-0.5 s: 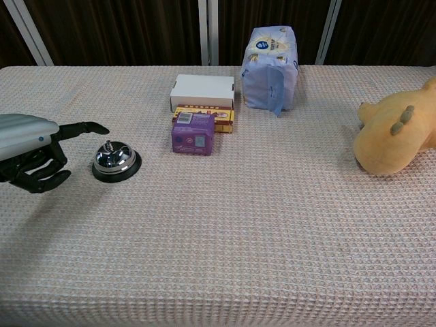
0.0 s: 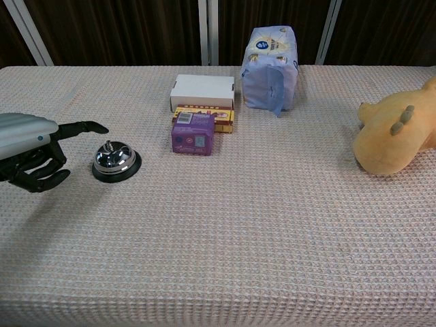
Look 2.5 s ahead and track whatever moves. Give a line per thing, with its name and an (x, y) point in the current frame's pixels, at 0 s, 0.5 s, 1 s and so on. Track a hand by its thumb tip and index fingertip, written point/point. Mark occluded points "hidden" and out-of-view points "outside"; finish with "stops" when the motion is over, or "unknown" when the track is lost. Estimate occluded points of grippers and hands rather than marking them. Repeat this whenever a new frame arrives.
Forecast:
robot hand: (69, 172)/(108, 131) (69, 174)/(108, 134) (71, 182)/(110, 141) (72, 175)/(111, 134) (72, 177)/(112, 136) (72, 180)/(111, 140)

